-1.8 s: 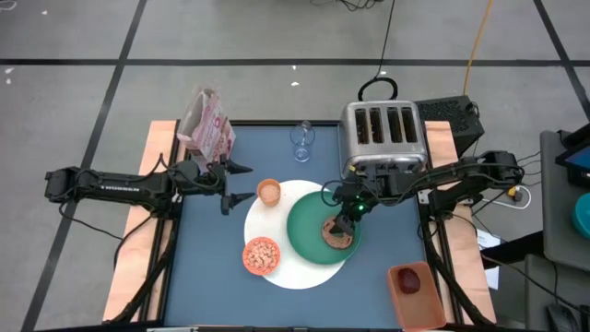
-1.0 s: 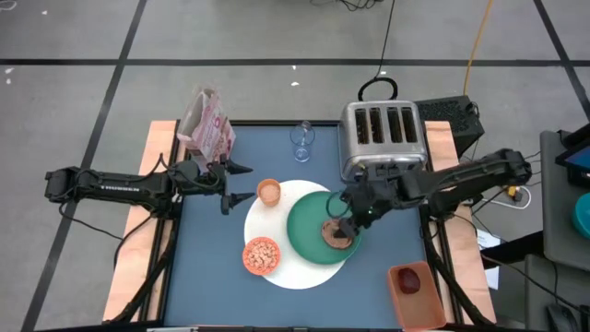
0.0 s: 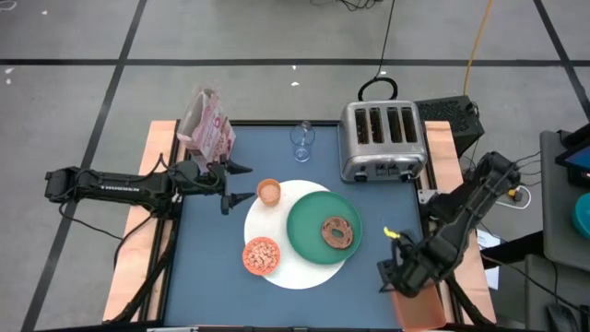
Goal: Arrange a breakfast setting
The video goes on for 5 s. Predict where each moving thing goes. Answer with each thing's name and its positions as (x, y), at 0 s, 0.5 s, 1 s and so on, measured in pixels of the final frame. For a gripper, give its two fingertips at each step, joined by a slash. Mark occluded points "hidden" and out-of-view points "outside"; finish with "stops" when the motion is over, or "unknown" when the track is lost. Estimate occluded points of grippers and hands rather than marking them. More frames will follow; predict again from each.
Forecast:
dark red fruit: hidden hidden hidden hidden hidden (403, 279) (403, 279) (403, 279) (400, 282) (381, 259) (335, 239)
robot's right gripper: (394, 272)/(415, 267) (403, 283)/(424, 276) (399, 292)/(417, 280) (405, 289)/(426, 281) (403, 283)/(423, 278) (399, 286)/(418, 281) (400, 284)/(418, 280) (401, 285)/(418, 281) (407, 288)/(423, 283) (375, 264)/(388, 262) (330, 246)/(340, 240)

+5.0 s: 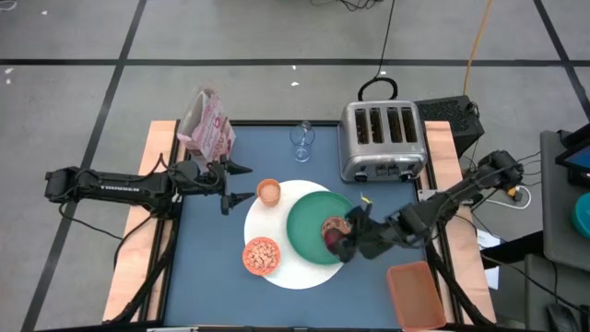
dark red fruit: (335, 239) (320, 228) (305, 218) (305, 220) stops
robot's right gripper: (330, 246)/(340, 240) (305, 230)/(314, 221) (301, 226)/(310, 217) (299, 229)/(308, 220) (299, 229)/(308, 220) (298, 230)/(309, 219) (298, 230)/(309, 218) (299, 222)/(310, 210) (295, 194)/(307, 184) (291, 161)/(303, 154) (294, 142)/(306, 135)

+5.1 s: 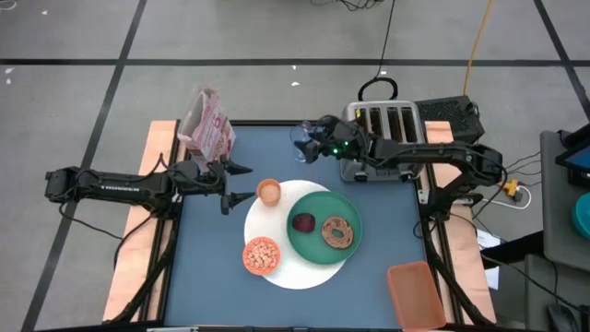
robot's right gripper: (295, 141)/(307, 133) (298, 132)/(310, 128) (299, 127)/(314, 124) (298, 128)/(314, 126) (293, 133)/(309, 131) (295, 131)/(311, 130) (299, 129)/(315, 126) (302, 126)/(319, 121) (296, 128)/(311, 124) stops

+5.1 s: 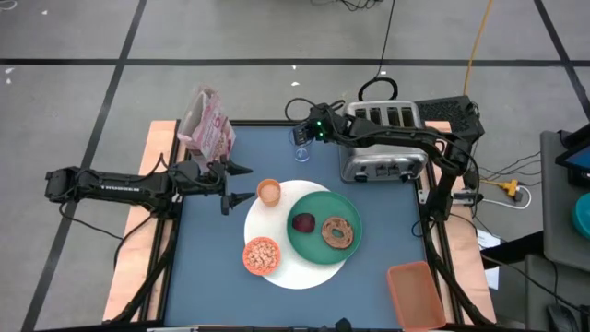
clear glass: (301, 144) (300, 145) (293, 145) (287, 146) (282, 150) (263, 169) (262, 174) stops
metal spoon: (302, 138) (301, 138) (297, 138) (292, 136) (287, 134) (276, 143) (274, 150) (270, 160) (266, 165) stops
robot's left gripper: (253, 172)/(255, 194) (253, 172)/(255, 194) (253, 172)/(255, 194) (253, 171)/(255, 193) (254, 163)/(255, 185) (264, 162)/(267, 185) (259, 160)/(266, 181) (260, 159)/(269, 178) (262, 163)/(269, 182) (264, 169)/(267, 178) (265, 172)/(266, 174)
robot's right gripper: (301, 126)/(306, 124) (303, 125)/(305, 125) (304, 125)/(304, 125) (305, 119)/(305, 119) (298, 117)/(299, 117) (288, 124)/(288, 124) (284, 134)/(284, 134) (275, 145)/(275, 145) (274, 151)/(274, 151) stops

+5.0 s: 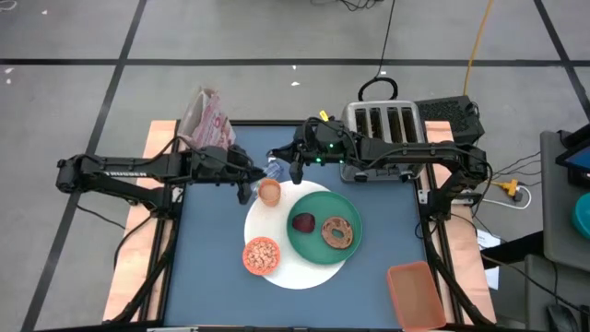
metal spoon: (265, 167) (265, 167) (263, 168) (260, 169) (245, 177) (233, 192) (234, 215) (234, 235) (233, 241) (231, 243) (230, 244)
robot's left gripper: (265, 172)/(266, 174) (265, 173)/(266, 174) (265, 173)/(266, 174) (263, 174)/(264, 175) (242, 176)/(242, 177) (232, 198)/(232, 199) (235, 227)/(236, 227) (235, 240)/(236, 240) (234, 245)/(235, 245) (228, 249)/(231, 249) (228, 249)/(231, 249)
robot's right gripper: (274, 151)/(274, 151) (274, 151)/(274, 151) (273, 155)/(275, 148) (275, 161)/(279, 150) (279, 165)/(282, 154) (283, 169)/(286, 157) stops

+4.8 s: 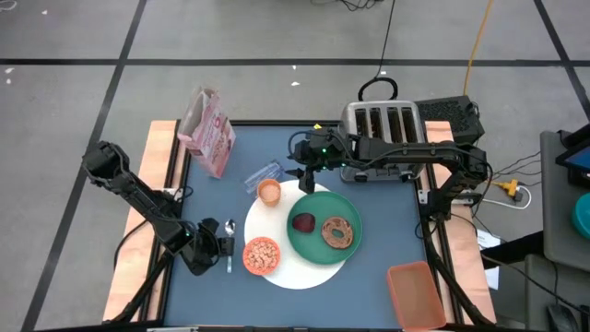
robot's right gripper: (285, 170)/(287, 158) (285, 170)/(287, 158) (285, 170)/(287, 158) (283, 169)/(285, 157) (283, 172)/(283, 159) (281, 154)/(282, 141) (281, 154)/(282, 140) (281, 159)/(282, 136) (285, 161)/(282, 138) (282, 158)/(276, 136) (278, 172)/(271, 154)

